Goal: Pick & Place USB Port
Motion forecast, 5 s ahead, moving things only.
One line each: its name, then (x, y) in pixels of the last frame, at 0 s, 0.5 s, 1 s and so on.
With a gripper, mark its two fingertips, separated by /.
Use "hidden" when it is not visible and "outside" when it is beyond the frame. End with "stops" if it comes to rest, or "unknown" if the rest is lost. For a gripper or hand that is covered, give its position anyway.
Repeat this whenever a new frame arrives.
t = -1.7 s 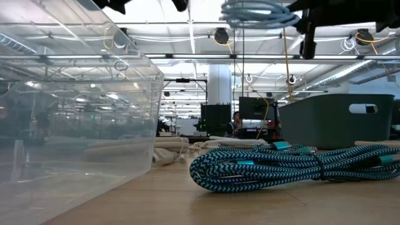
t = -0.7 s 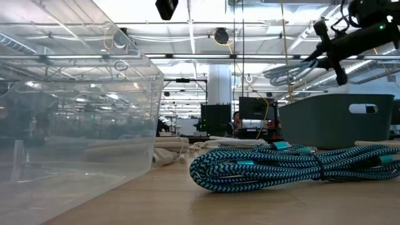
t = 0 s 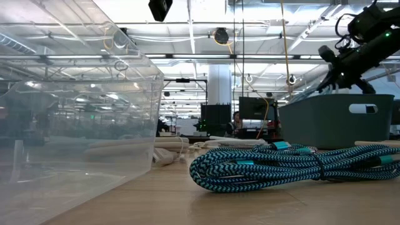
robot's right gripper: (316, 83)/(317, 83) (317, 89)/(318, 89) (319, 97)/(322, 99) (325, 101)/(333, 104) (327, 101)/(328, 102) (316, 93)/(316, 94) (310, 104)/(311, 104) (309, 104)/(310, 106) (307, 101)/(316, 110) (315, 91)/(327, 96) (330, 94)/(343, 94)

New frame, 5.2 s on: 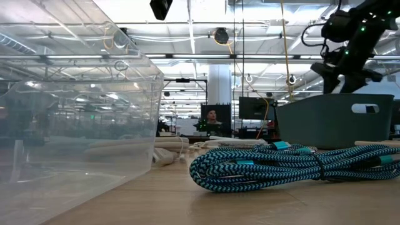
robot's left gripper: outside outside outside (172, 58)/(178, 55) (160, 94)/(167, 90) (163, 128)/(169, 127) (161, 129)/(170, 129) (167, 131)/(178, 130) (165, 140)/(176, 140) (166, 147)/(173, 148) (168, 136)/(169, 136)
robot's right gripper: (320, 90)/(332, 92) (272, 23)/(272, 38) outside outside/(252, 1) outside/(251, 4) outside/(252, 6) outside/(253, 11) stops

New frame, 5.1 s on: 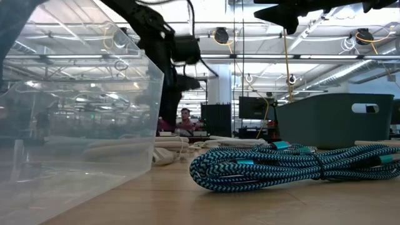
pink braided USB cable: (173, 126) (160, 84) (146, 42) (132, 1) hidden hidden hidden (227, 2) (230, 1) stops
robot's left gripper: (169, 125)/(169, 125) (150, 66)/(151, 65) (134, 33)/(135, 32) (133, 2)/(134, 1) outside outside outside outside outside stops
robot's right gripper: (253, 0)/(253, 13) (253, 0)/(253, 14) (253, 11)/(257, 21) (252, 10)/(255, 20) outside outside outside outside outside outside outside

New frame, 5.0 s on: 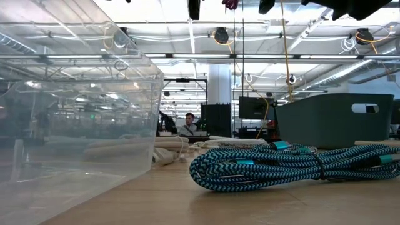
pink braided USB cable: (231, 1) (239, 6) (234, 2) (234, 2) (234, 2) (236, 3) (233, 3) (208, 9) (178, 21) (184, 10) (180, 8)
robot's left gripper: outside outside outside outside outside outside (183, 12)/(187, 4) (124, 29)/(129, 25) (107, 37)/(110, 33) (103, 47)/(108, 46) (102, 48)/(107, 47)

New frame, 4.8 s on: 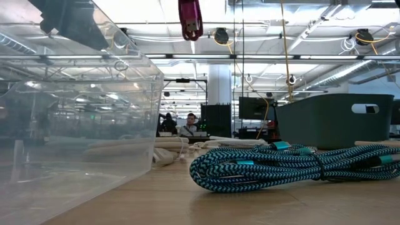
pink braided USB cable: (189, 6) (168, 10) (146, 13) (126, 12) (107, 37) (113, 56) (121, 69) (117, 72) (78, 140) (69, 157) (69, 157)
clear plastic bin: (74, 108) (74, 108) (74, 108) (74, 108) (74, 108) (77, 108) (84, 109) stops
robot's left gripper: (102, 48)/(107, 46) (101, 49)/(107, 48) (96, 67)/(101, 67) (95, 69)/(101, 69) (95, 70)/(101, 70) (95, 70)/(100, 70) (95, 71)/(100, 71) (95, 71)/(100, 71) (91, 76)/(97, 77) stops
robot's right gripper: outside outside outside outside outside (108, 4)/(105, 4) (127, 30)/(124, 30) (117, 37)/(115, 37) (118, 37)/(109, 37) (85, 24)/(81, 23) outside

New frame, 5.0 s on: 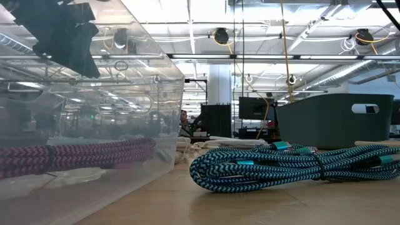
white coiled cable: (236, 141) (236, 141) (236, 141) (236, 141) (236, 141) (236, 141) (236, 141) (236, 141) (238, 141) (244, 142) (245, 141)
robot's left gripper: (92, 75)/(98, 76) (92, 75)/(98, 75) (96, 74)/(102, 73) (108, 65)/(115, 64) stops
robot's right gripper: outside outside (231, 13)/(232, 14) (233, 21)/(232, 23) (238, 53)/(238, 53) (230, 81)/(231, 81) (240, 116)/(240, 114) (254, 123)/(248, 120) (254, 140)/(248, 137) (251, 141)/(250, 140) (235, 126)/(237, 127)

